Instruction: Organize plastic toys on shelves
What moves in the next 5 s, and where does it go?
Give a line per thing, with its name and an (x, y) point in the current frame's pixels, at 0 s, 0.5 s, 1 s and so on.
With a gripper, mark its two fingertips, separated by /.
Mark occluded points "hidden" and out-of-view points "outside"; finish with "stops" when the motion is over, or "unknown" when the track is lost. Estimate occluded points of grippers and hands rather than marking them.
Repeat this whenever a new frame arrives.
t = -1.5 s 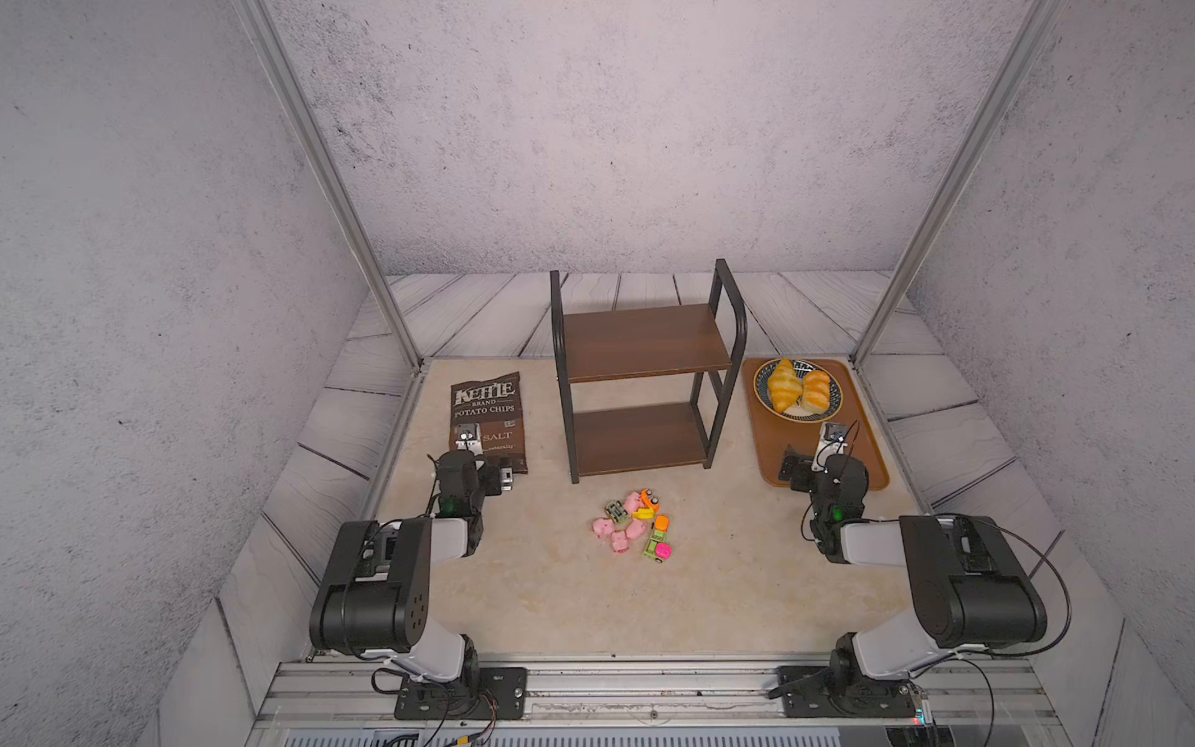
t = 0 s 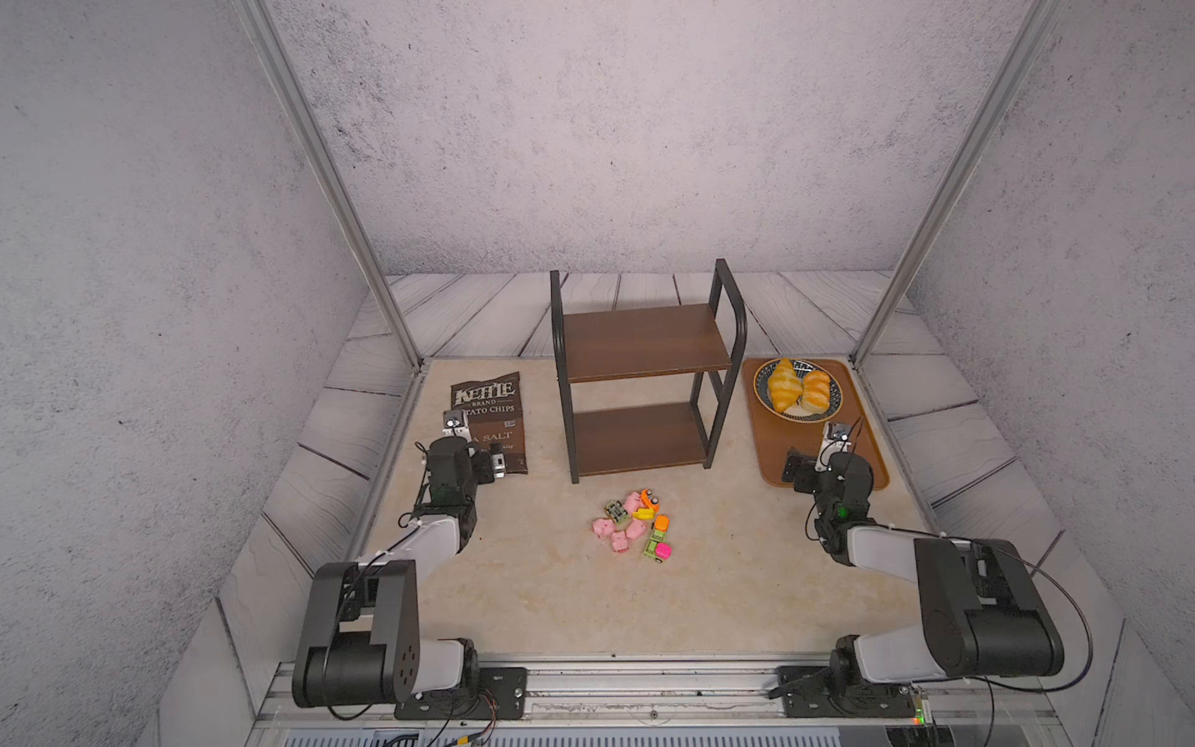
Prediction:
robot's left gripper: (445, 450)/(492, 443) (464, 467)/(511, 453) (549, 531)/(578, 526) (585, 547)/(605, 547) (622, 529)/(636, 530) (642, 532)/(651, 532) (646, 539)/(654, 540) (647, 558)/(654, 559) (643, 544)/(647, 544) (657, 553)/(661, 553) (651, 554)/(656, 555)
robot's right gripper: (793, 450)/(842, 458) (775, 442)/(820, 452) (707, 517)/(745, 513) (677, 554)/(706, 542) (667, 561)/(691, 550) (664, 565)/(685, 554) (668, 557)/(689, 548) (674, 550)/(697, 541) (682, 548)/(702, 541) (681, 542)/(699, 536) (696, 543)/(718, 537)

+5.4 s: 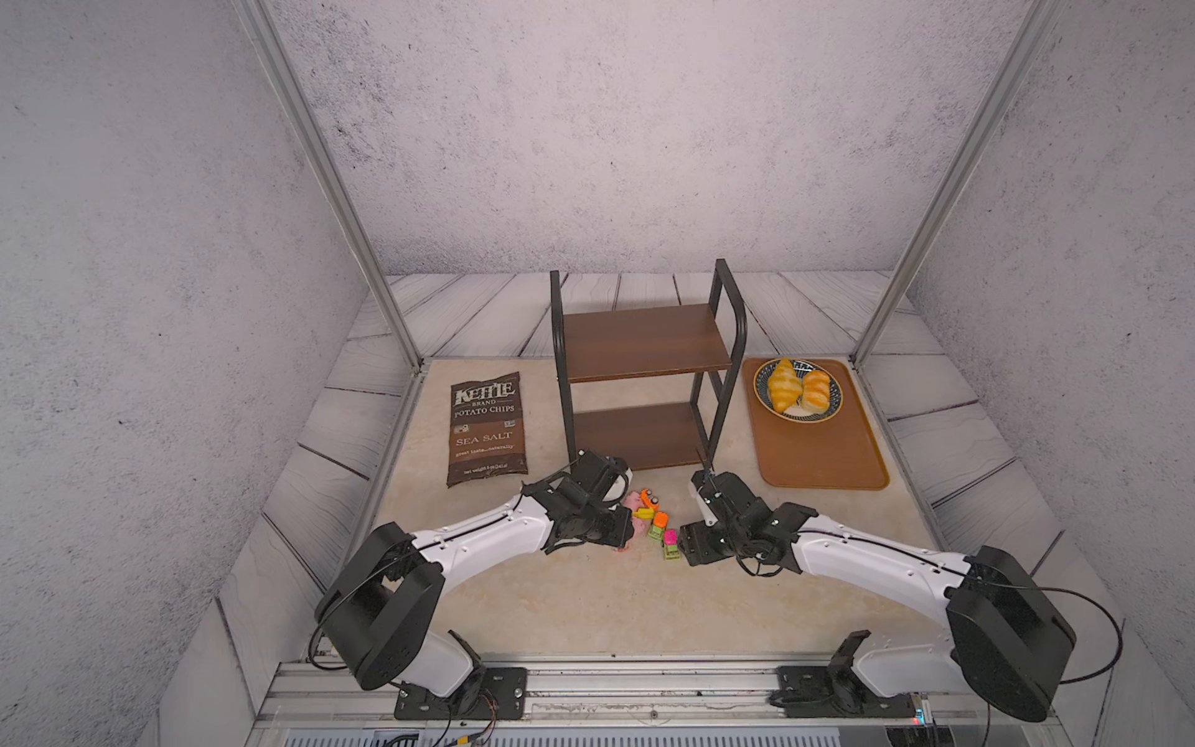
robot's left gripper: (625, 531)/(632, 533) (588, 525)/(597, 526) (580, 527)/(589, 528) (574, 526)/(583, 526) (572, 522)/(580, 523) (572, 522)/(580, 523) (571, 522)/(579, 522) (571, 522)/(579, 522) (571, 523)/(580, 523) (572, 524)/(581, 524) (582, 524)/(595, 525)
robot's right gripper: (679, 544)/(711, 536) (658, 554)/(690, 546) (659, 548)/(682, 543) (674, 543)/(688, 539) (683, 484)/(697, 481) (680, 454)/(693, 451) (677, 444)/(690, 441) (672, 443)/(686, 441) (669, 440)/(685, 437) (664, 446)/(690, 441) (664, 456)/(694, 450)

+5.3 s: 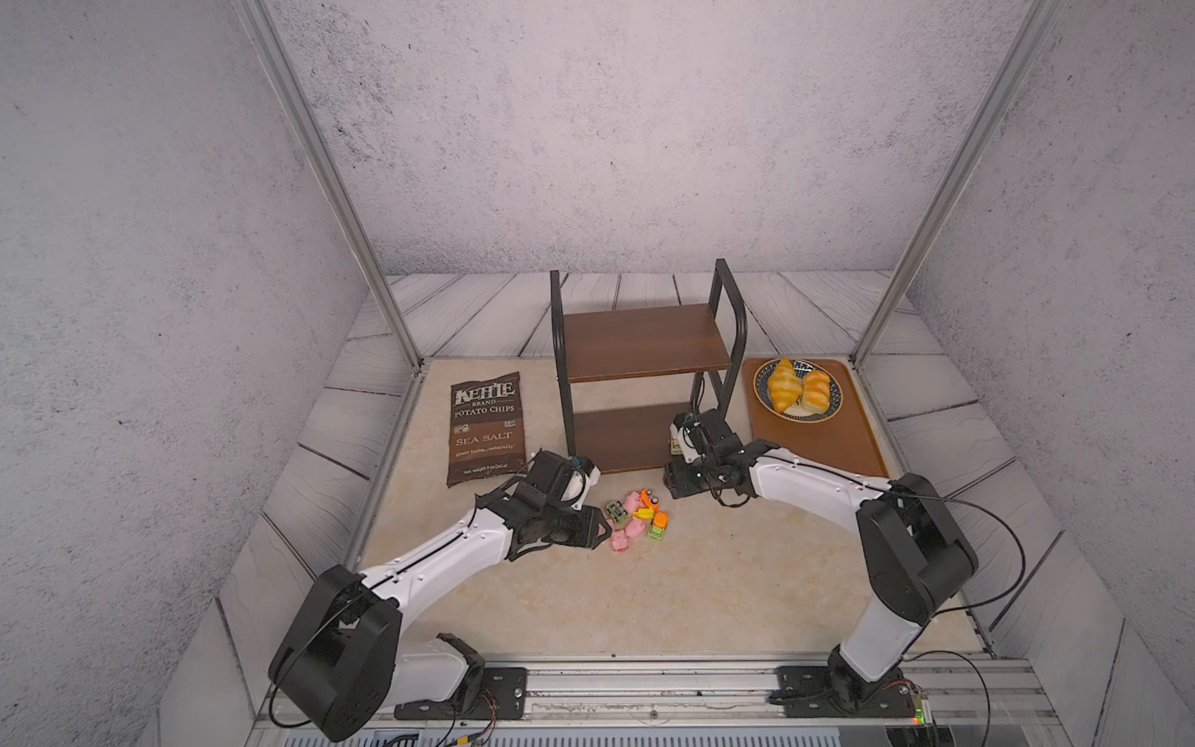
robot's left gripper: (596, 531)/(610, 532) (625, 527)/(639, 530) (637, 526)/(645, 527) (648, 529)/(654, 530) (659, 537)/(665, 539) (650, 525)/(658, 527) (593, 515)/(602, 515) (584, 515)/(594, 515) stops
robot's right gripper: (664, 482)/(692, 474) (686, 521)/(703, 517) (676, 526)/(689, 524) (673, 525)/(685, 524) (668, 523)/(685, 521) (677, 526)/(699, 521) (661, 538)/(687, 530) (654, 534)/(674, 528) (661, 533)/(673, 530) (651, 503)/(664, 500) (649, 456)/(661, 453)

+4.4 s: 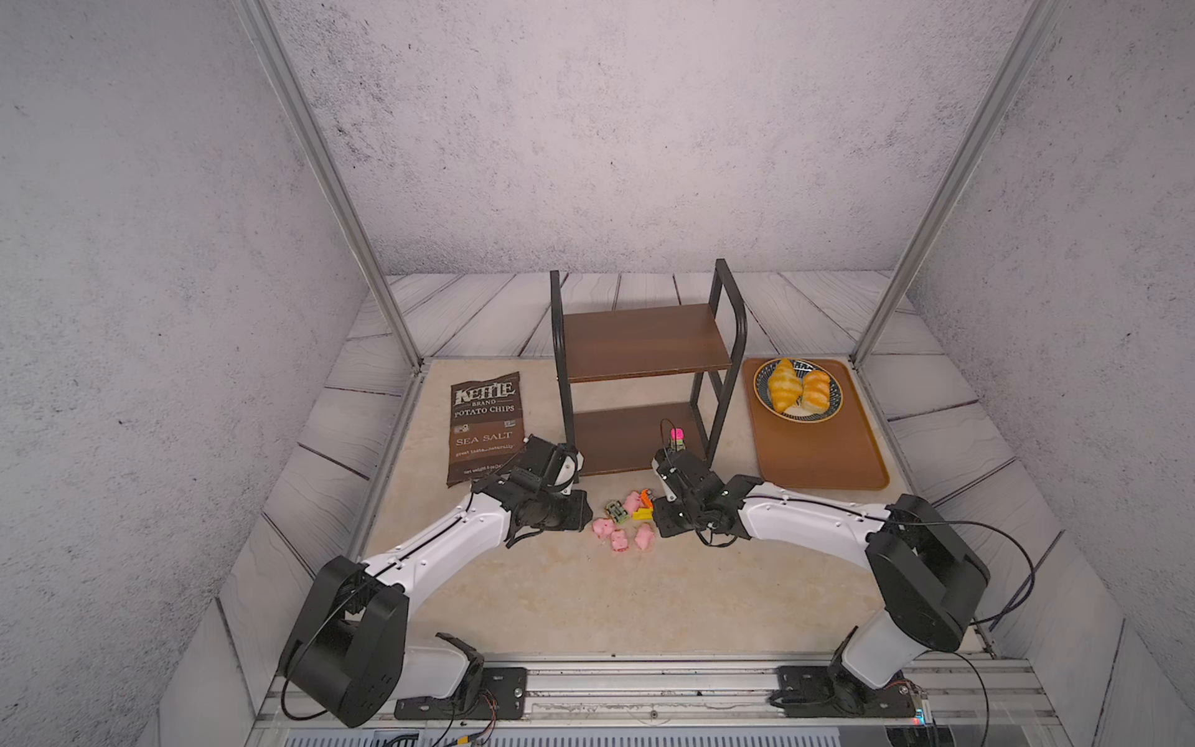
robot's left gripper: (581, 516)/(591, 516) (581, 516)/(591, 516) (580, 516)/(590, 516) (580, 516)/(589, 516) (580, 516)/(589, 516) (580, 516)/(589, 516) (585, 518)/(595, 518) (590, 513)/(612, 514) (593, 507)/(626, 515) (599, 509)/(630, 523) (607, 512)/(626, 522)
robot's right gripper: (655, 516)/(668, 513) (649, 460)/(661, 457) (650, 452)/(662, 449) (646, 443)/(658, 440) (649, 445)/(661, 443) (646, 450)/(668, 445) (648, 456)/(672, 451) (654, 486)/(678, 480) (667, 514)/(693, 508) stops

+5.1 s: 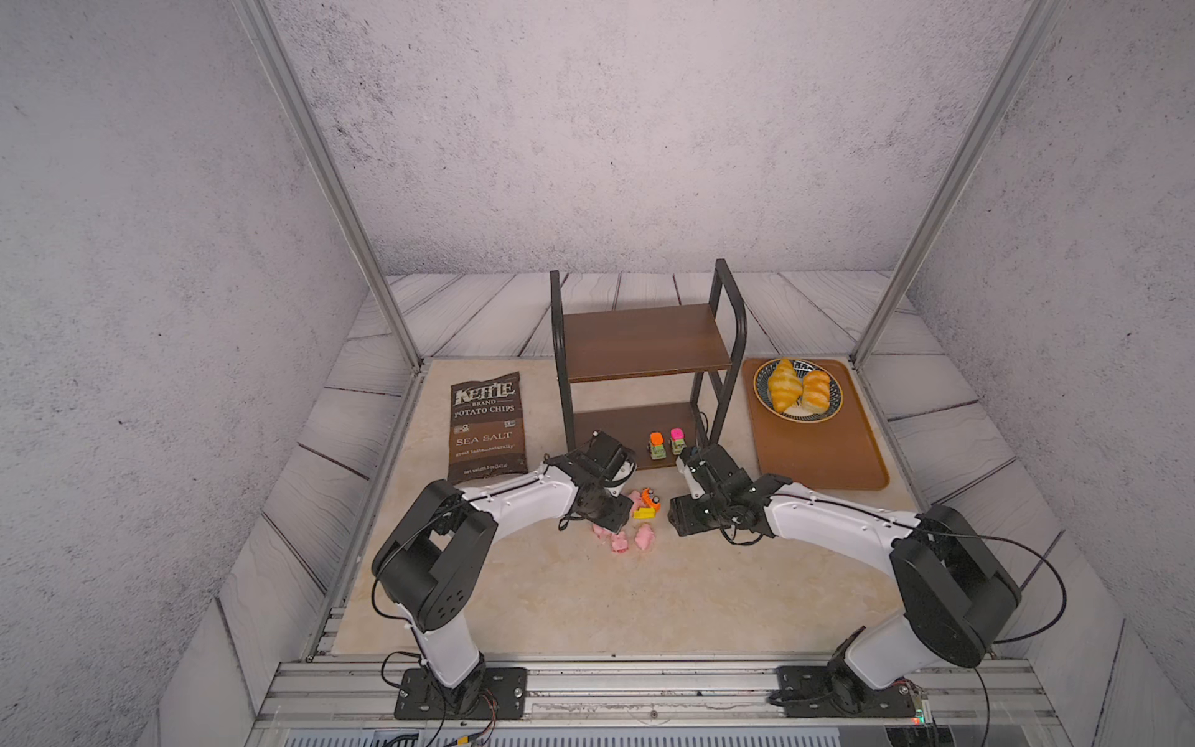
pink toy pig: (644, 536) hidden hidden hidden (649, 540) (657, 546) (659, 547) (660, 547) (663, 547) (667, 547) hidden
pink toy pig: (620, 542) hidden hidden hidden hidden hidden hidden hidden hidden (648, 551) hidden
robot's left gripper: (606, 510)/(626, 520) (560, 513)/(582, 515) (535, 534)/(558, 530) (549, 546)/(571, 542) (581, 553)/(602, 552) (570, 541)/(601, 541) (572, 543)/(592, 543) (595, 548)/(606, 548) (591, 546)/(603, 546) (584, 554)/(590, 553) (576, 545)/(589, 544)
robot's right gripper: (671, 517)/(697, 511) (650, 529)/(676, 518) (590, 546)/(607, 532) (594, 543)/(610, 532) (612, 533)/(629, 524) (622, 540)/(641, 530) (617, 549)/(633, 540) (615, 549)/(630, 540) (618, 548)/(635, 538) (621, 540)/(639, 530) (614, 572)/(637, 553)

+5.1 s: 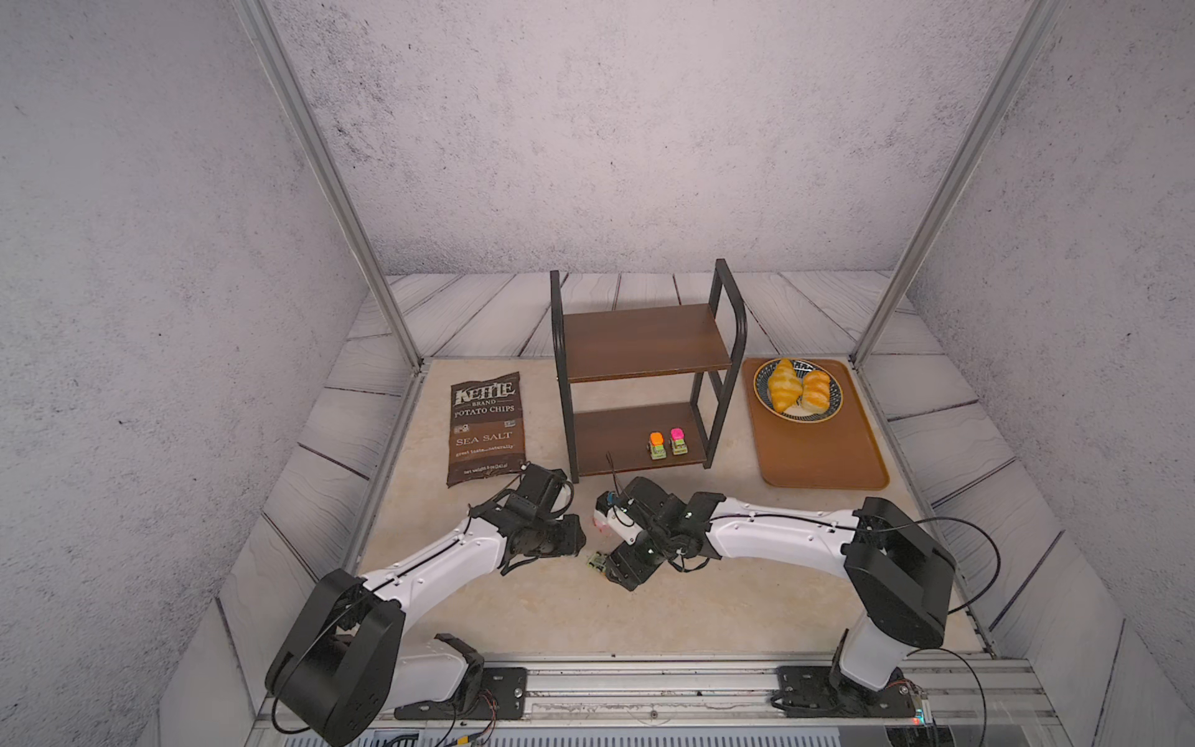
green and grey toy truck: (601, 562) hidden hidden hidden hidden (624, 553) stops
robot's left gripper: (571, 542)/(584, 541) (563, 539)/(577, 538) (560, 541)/(574, 539) (570, 545)/(584, 544) (577, 546)/(590, 545) (586, 550)/(605, 548) (596, 540)/(617, 539) (605, 540)/(618, 540) (600, 546)/(612, 546) (602, 548)/(616, 548) (614, 549)/(623, 549)
robot's right gripper: (609, 577)/(632, 554) (593, 577)/(616, 552) (596, 568)/(607, 558) (606, 562)/(619, 555) (606, 554)/(629, 545) (628, 556)/(654, 541) (632, 570)/(648, 558) (632, 571)/(645, 560) (638, 554)/(652, 545) stops

